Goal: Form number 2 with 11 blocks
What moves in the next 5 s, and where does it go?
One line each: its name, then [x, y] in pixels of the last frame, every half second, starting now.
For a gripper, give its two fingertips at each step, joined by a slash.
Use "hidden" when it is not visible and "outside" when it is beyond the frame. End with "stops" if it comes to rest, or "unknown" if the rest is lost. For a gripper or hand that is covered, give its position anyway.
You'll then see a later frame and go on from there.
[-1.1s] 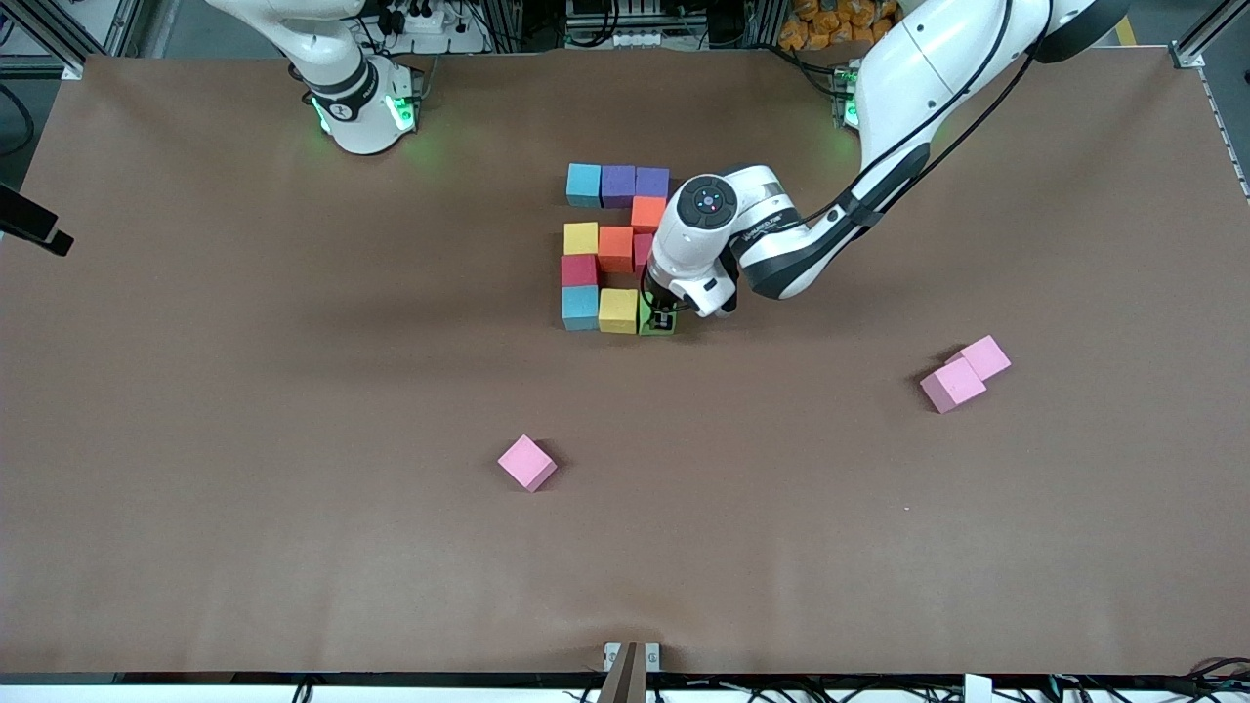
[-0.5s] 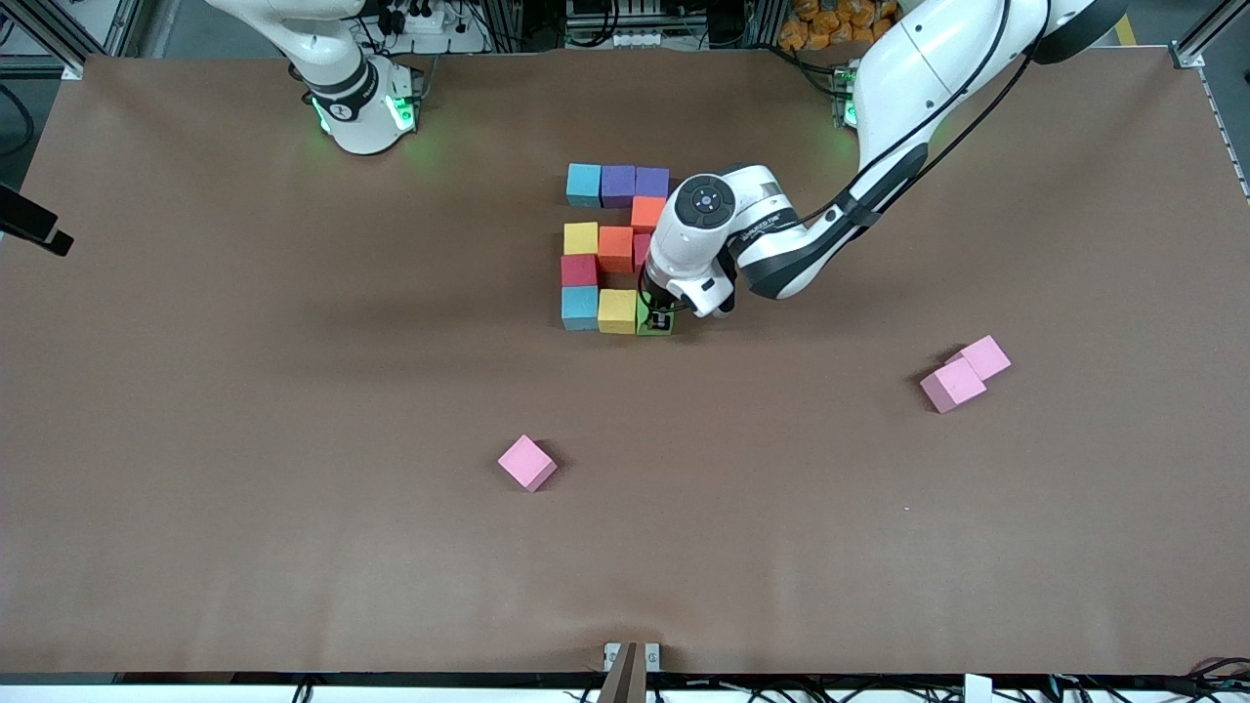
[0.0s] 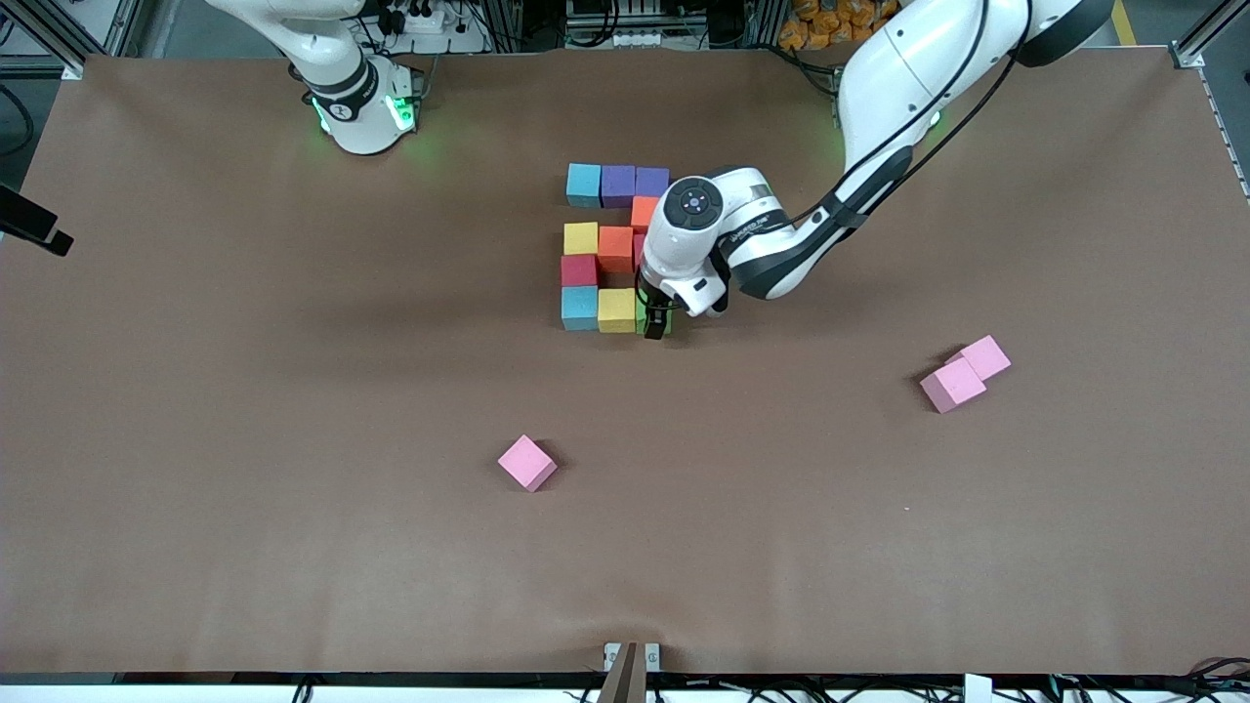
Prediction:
robot's left gripper: [649, 329]/[651, 285] [646, 333]/[648, 287] [635, 329]/[639, 283] [635, 339]/[648, 294] [675, 380]/[707, 337] [750, 415]/[795, 377] [828, 434]/[886, 408] [955, 398]/[1026, 384] [1021, 320]/[1102, 316] [1035, 283]/[1117, 286] [1019, 277]/[1102, 282]

